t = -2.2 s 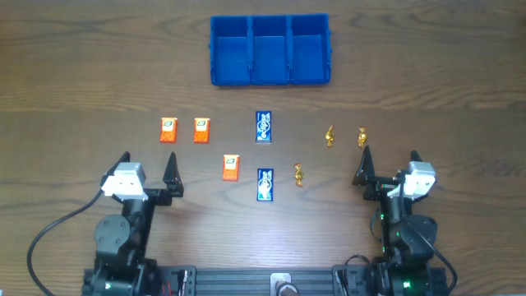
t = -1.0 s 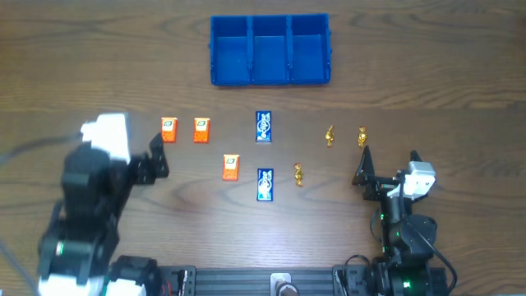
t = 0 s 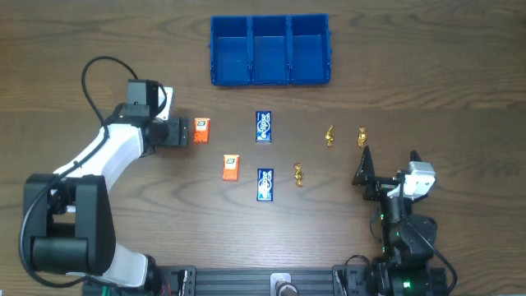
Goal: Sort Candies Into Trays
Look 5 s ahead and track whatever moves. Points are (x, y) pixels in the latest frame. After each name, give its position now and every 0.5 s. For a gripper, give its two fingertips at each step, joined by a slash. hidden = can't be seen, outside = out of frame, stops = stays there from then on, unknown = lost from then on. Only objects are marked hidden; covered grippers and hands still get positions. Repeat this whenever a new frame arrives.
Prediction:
orange Tic Tac box: hidden hidden hidden hidden hidden (229, 46) (231, 61) stops
robot's left gripper: (158, 120)/(189, 124) (166, 120)/(185, 123) (170, 122)/(182, 123) (199, 15)/(216, 17) (232, 36)/(245, 36) (225, 29)/(238, 29) (200, 34)/(235, 34) (195, 117)/(223, 119) (194, 122)/(219, 123) (204, 125)/(215, 126) (208, 104)/(220, 104)

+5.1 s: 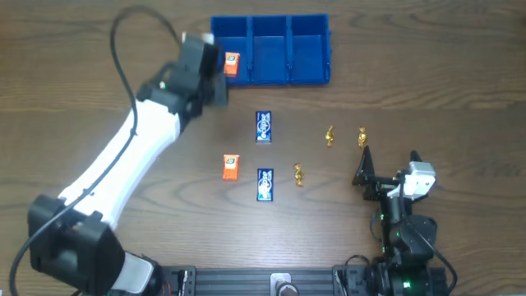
robot's left gripper: (213, 69)/(226, 70) (236, 34)/(248, 34) (224, 42)/(237, 42) (217, 37)/(250, 37) (213, 80)/(256, 84) (221, 166)/(253, 168) (226, 166)/(254, 167) (231, 166)/(247, 166) (232, 165)/(245, 165) (221, 32)/(238, 31) (229, 36)/(242, 35)

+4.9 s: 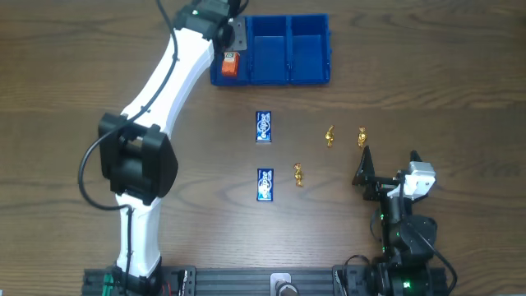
robot's left gripper: (228, 30)/(241, 30) (228, 38)/(241, 38) (201, 13)/(240, 12) (76, 86)/(139, 89) (132, 145)/(177, 152) stops
robot's right gripper: (370, 145)/(413, 150) (370, 145)/(413, 150) (370, 145)/(413, 150) (370, 145)/(413, 150) (370, 145)/(413, 150) (370, 145)/(413, 150) (369, 145)/(412, 150) (339, 125)/(377, 120) (257, 148)/(295, 146) (243, 174)/(281, 172) (247, 177)/(279, 177)

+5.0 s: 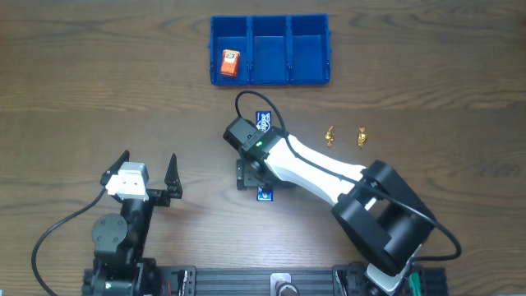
blue Eclipse mint pack: (265, 184) (262, 184) hidden hidden hidden (270, 64) stops
robot's right gripper: (247, 177)/(279, 177) (256, 176)/(266, 176) (251, 101)/(264, 101) (277, 28)/(290, 28) (265, 30)/(278, 30) (257, 26)/(277, 26) (251, 39)/(292, 37) (240, 120)/(278, 118) (244, 128)/(280, 127) (257, 129)/(269, 129) (252, 105)/(265, 105)

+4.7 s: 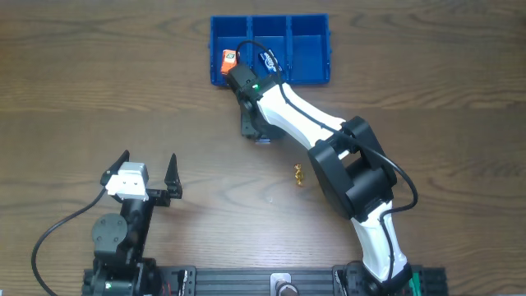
blue Eclipse mint pack: (263, 127) hidden hidden hidden hidden hidden (278, 49) stops
robot's right gripper: (257, 129)/(268, 129) (259, 53)/(274, 54) (274, 24)/(287, 25) (268, 33)/(281, 33) (258, 27)/(283, 28) (264, 56)/(299, 53) (283, 148)/(314, 146) (285, 169)/(314, 168) (286, 172)/(308, 172) (289, 170)/(302, 170) (291, 170)/(302, 170)

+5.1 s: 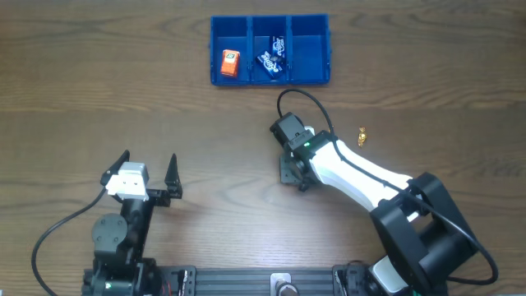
gold-wrapped candy: hidden hidden hidden (330, 136) (330, 136) (330, 136) (330, 136) hidden hidden hidden (334, 36)
robot's right gripper: (291, 170)/(302, 170) (296, 171)/(301, 171) (302, 92)/(308, 93) (316, 26)/(322, 27) (315, 25)/(322, 26) (305, 43)/(329, 44) (318, 96)/(342, 97) (321, 128)/(342, 129) (323, 133)/(340, 134) (328, 132)/(333, 132) (324, 102)/(329, 102)

